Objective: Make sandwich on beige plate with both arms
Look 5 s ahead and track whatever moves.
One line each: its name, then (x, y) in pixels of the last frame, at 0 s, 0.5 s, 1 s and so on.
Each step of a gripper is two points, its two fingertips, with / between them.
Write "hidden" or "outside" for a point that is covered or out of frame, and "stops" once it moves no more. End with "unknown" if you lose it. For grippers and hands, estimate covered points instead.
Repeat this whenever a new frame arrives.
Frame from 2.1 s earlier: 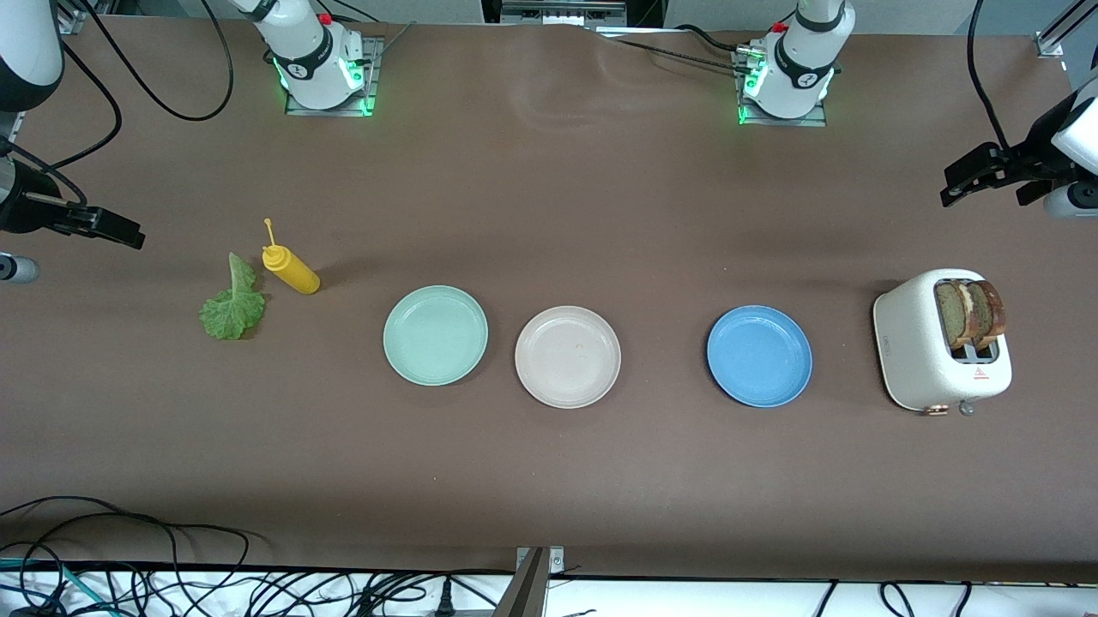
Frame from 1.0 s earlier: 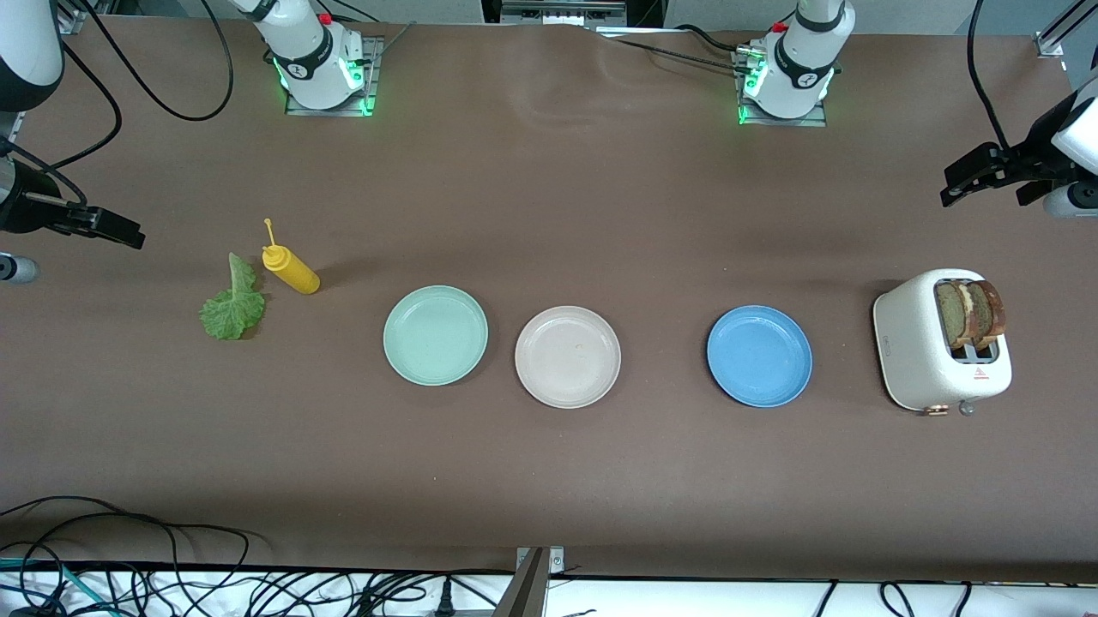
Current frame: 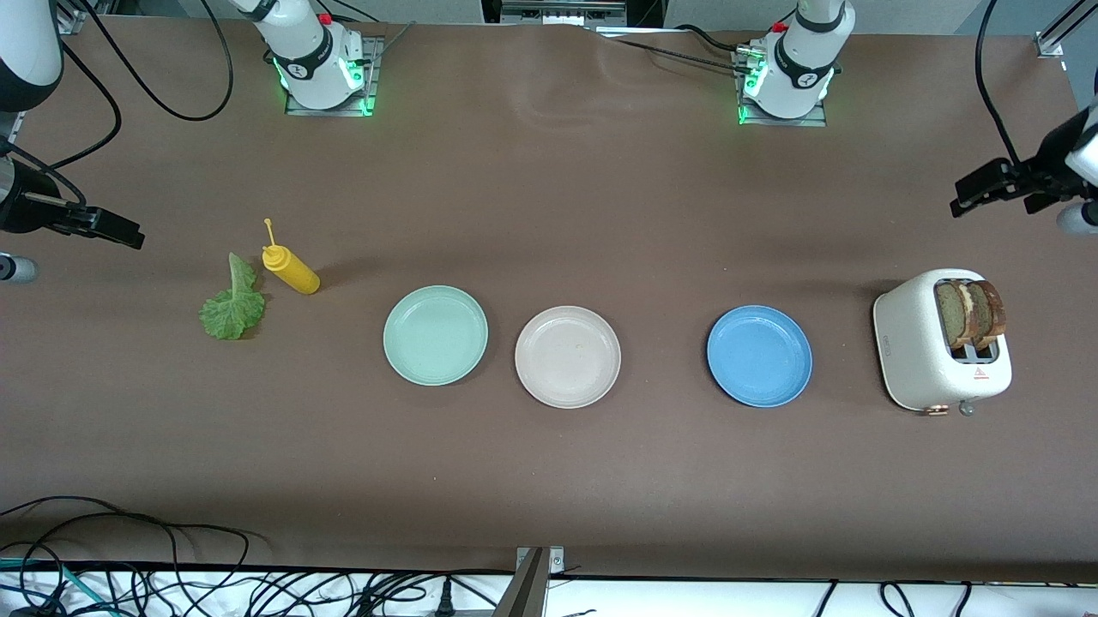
bread slice: (956, 317) (956, 317) (956, 317) (956, 317) (956, 317) (955, 316) (958, 308) (986, 277) (976, 272) (856, 294) (709, 302)
robot's left gripper: (956, 211)/(1025, 207) (975, 238)/(1036, 230) (963, 274)/(1019, 265) (942, 312)/(995, 303) (931, 315)/(981, 306) (942, 311)/(958, 308) (955, 296)/(962, 295) (1002, 257)/(1007, 256) (996, 251)/(1001, 251) (867, 274)/(871, 275) (728, 287)/(731, 287)

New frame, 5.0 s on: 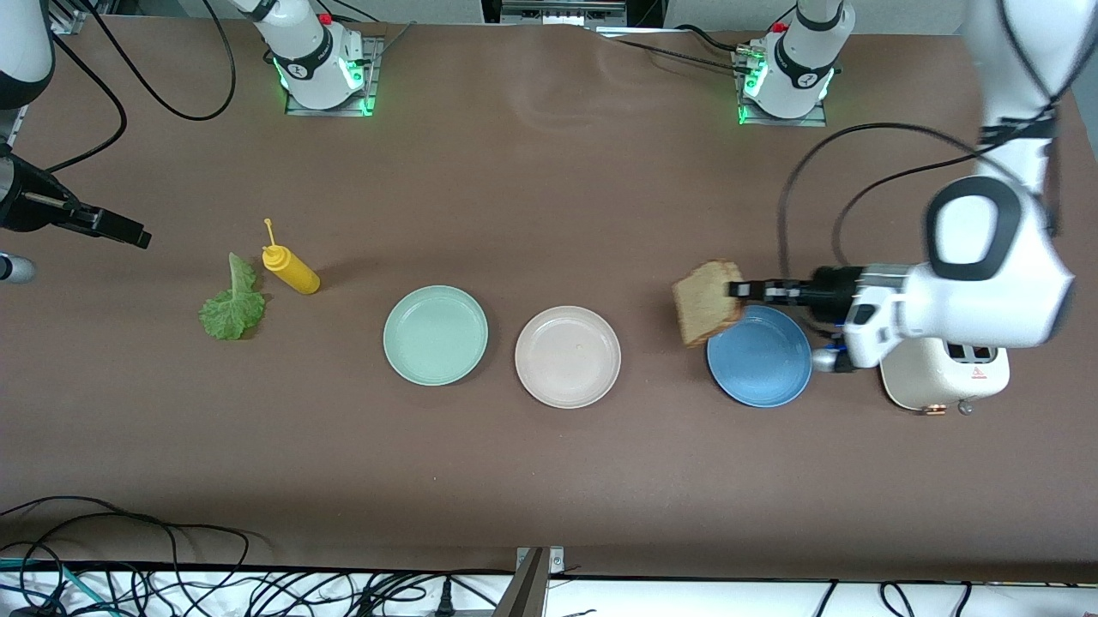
bread slice: (709, 302) (619, 319) (560, 334) (549, 342) (546, 345) (566, 350) (584, 355) (593, 359) (602, 363) stops
beige plate: (568, 357) (568, 357) (568, 357) (562, 353) (554, 348) (566, 350) (578, 353) (588, 357) (597, 361) stops
robot's left gripper: (728, 287)/(731, 287) (614, 306)/(617, 306) (568, 319)/(571, 319) (560, 328)/(563, 328) (562, 331)/(564, 331) (577, 346)/(590, 349) (602, 363)/(630, 367) (617, 371)/(650, 374) (729, 365)/(780, 381) (839, 263)/(906, 281) (946, 181)/(1021, 189)
robot's right gripper: (85, 226)/(144, 241) (84, 226)/(143, 241) (83, 226)/(143, 241) (83, 226)/(142, 241) (83, 226)/(142, 241) (83, 226)/(143, 241) (83, 226)/(142, 241) (83, 226)/(142, 241) (83, 225)/(142, 241) (85, 228)/(144, 244) (112, 246)/(165, 264)

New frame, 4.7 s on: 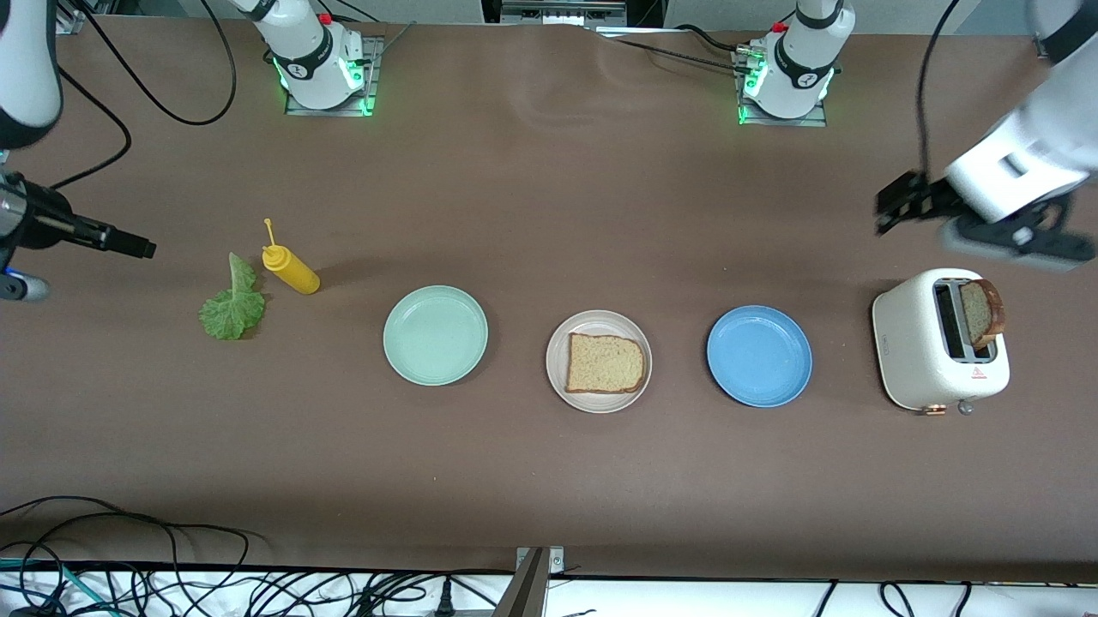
green lettuce leaf: (233, 302) (233, 302) (233, 302) (233, 302) (233, 302) (233, 302) (220, 303) (190, 305) (183, 314) (266, 348) (428, 360)
robot's left gripper: (886, 223)/(957, 237) (956, 179)/(1030, 184) (949, 180)/(1023, 184) stops
robot's right gripper: (93, 234)/(150, 251) (136, 260)/(186, 277) (180, 268)/(224, 280) (196, 265)/(238, 275) (199, 266)/(242, 274) (210, 268)/(247, 274) (229, 274)/(235, 275) (209, 274)/(211, 274) (170, 272)/(173, 273) (256, 310)/(259, 309) (416, 333)/(418, 332)

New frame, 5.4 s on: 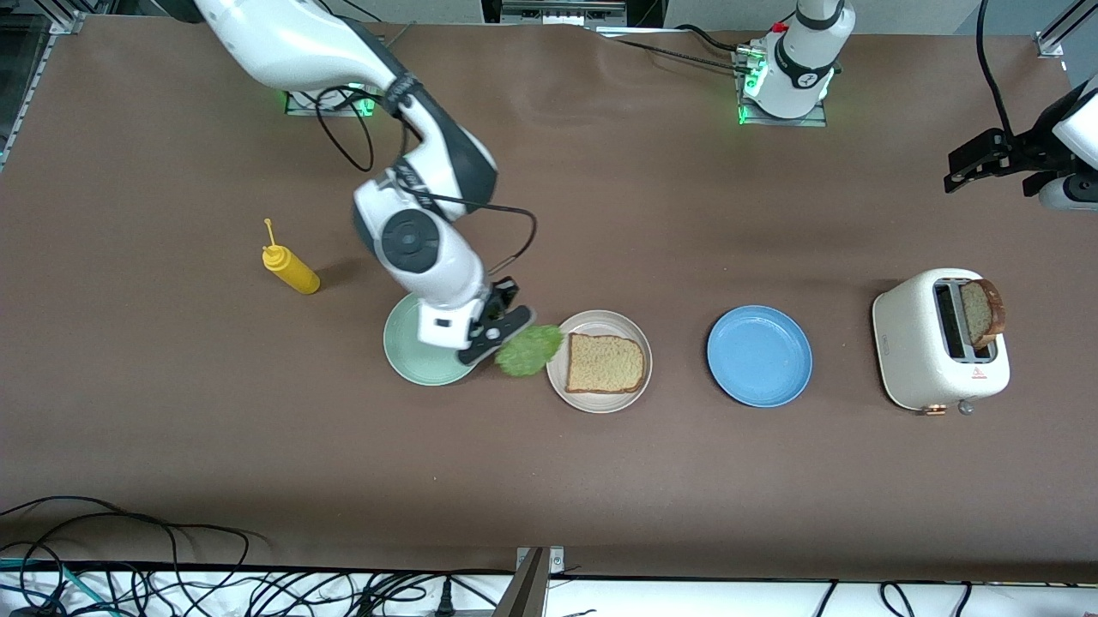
green lettuce leaf: (528, 348) (574, 357) (596, 360) (603, 365) (605, 370) stops
robot's right gripper: (494, 321)/(496, 320) (536, 342)/(538, 340) (555, 357)/(557, 355) (570, 356)/(572, 354) (569, 356)/(573, 351) (562, 362)/(587, 333) (522, 371)/(556, 337) (387, 350)/(437, 319) (202, 352)/(265, 336) (136, 321)/(201, 313) (150, 290)/(208, 279)

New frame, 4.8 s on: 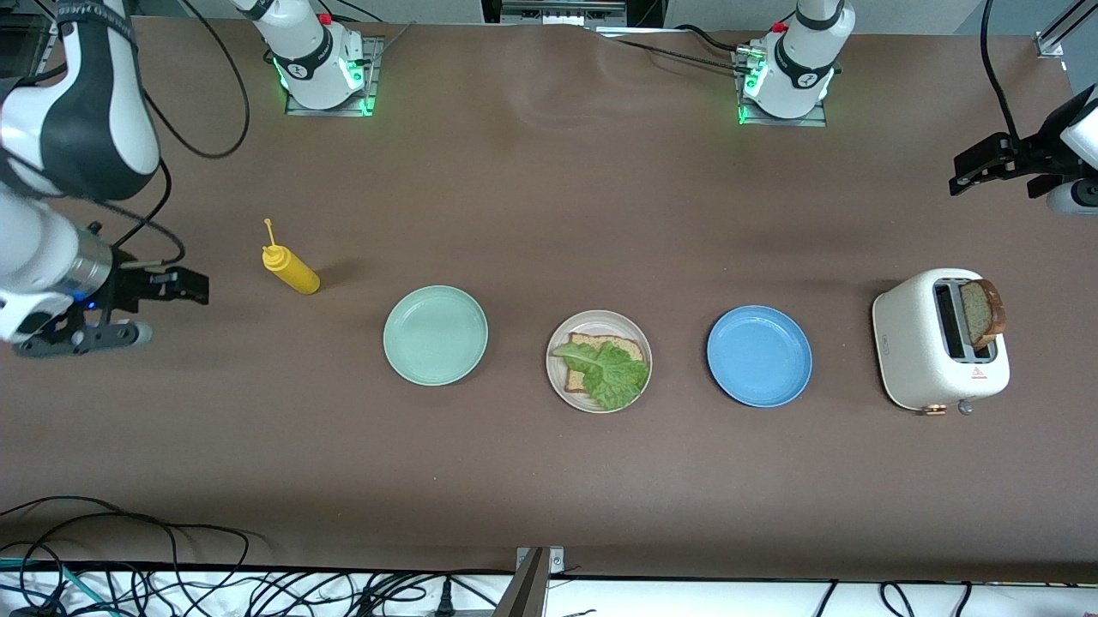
yellow mustard bottle: (290, 267) (290, 267) (290, 267) (290, 267) (290, 267) (289, 271) (289, 275) (287, 295) (313, 335) (380, 339) (456, 332)
robot's right gripper: (139, 305)/(202, 297) (154, 286)/(202, 268) (180, 281)/(213, 248) (217, 284)/(243, 246) (252, 291)/(275, 253) (277, 294)/(297, 254) (300, 299)/(318, 264) (307, 313)/(315, 298) (328, 351)/(334, 338) (378, 355)/(385, 341) (443, 344)/(449, 331)

